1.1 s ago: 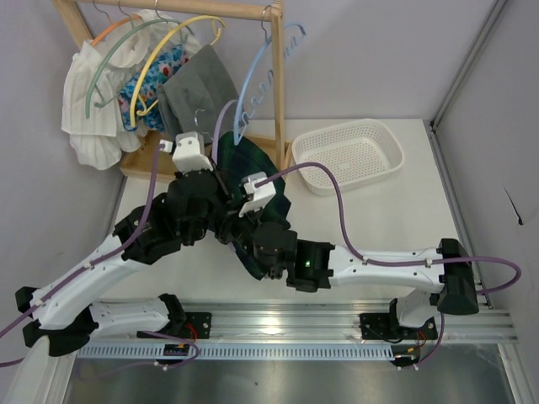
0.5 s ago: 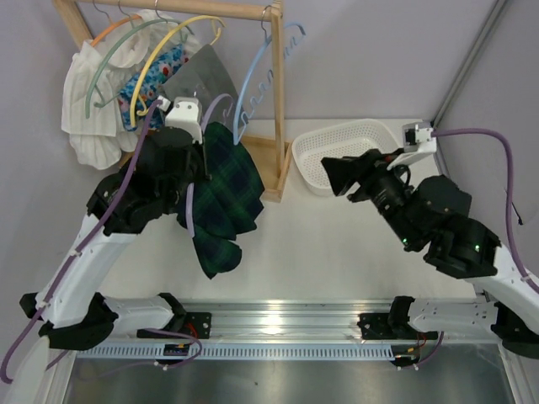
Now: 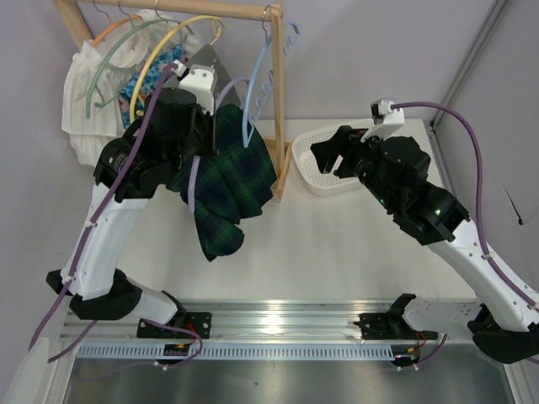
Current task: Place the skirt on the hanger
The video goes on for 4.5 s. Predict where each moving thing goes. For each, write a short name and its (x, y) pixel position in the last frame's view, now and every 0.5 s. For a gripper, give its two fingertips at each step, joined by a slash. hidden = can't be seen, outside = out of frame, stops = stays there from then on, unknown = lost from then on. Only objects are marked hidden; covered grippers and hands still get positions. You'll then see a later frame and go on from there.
dark green plaid skirt: (223, 176) (226, 161) (231, 131) (233, 110) (235, 103) (238, 103) stops
lavender hanger: (213, 139) (215, 123) (216, 95) (217, 76) (218, 70) (223, 72) (227, 75) stops
robot's left gripper: (211, 130)/(214, 131) (215, 116)/(218, 116) (209, 88)/(211, 88) (216, 64)/(219, 64) (215, 61)/(217, 62) (217, 66)/(225, 67) (158, 55)/(200, 60) (160, 197)/(193, 199) (180, 225)/(208, 222) (181, 222)/(210, 219)
robot's right gripper: (313, 145)/(335, 144) (317, 140)/(339, 139) (320, 145)/(342, 146) (319, 151)/(340, 153) (319, 156)/(340, 159) (322, 154)/(346, 158) (333, 151)/(360, 157) (351, 190)/(378, 195) (338, 207)/(364, 212) (335, 197)/(362, 201)

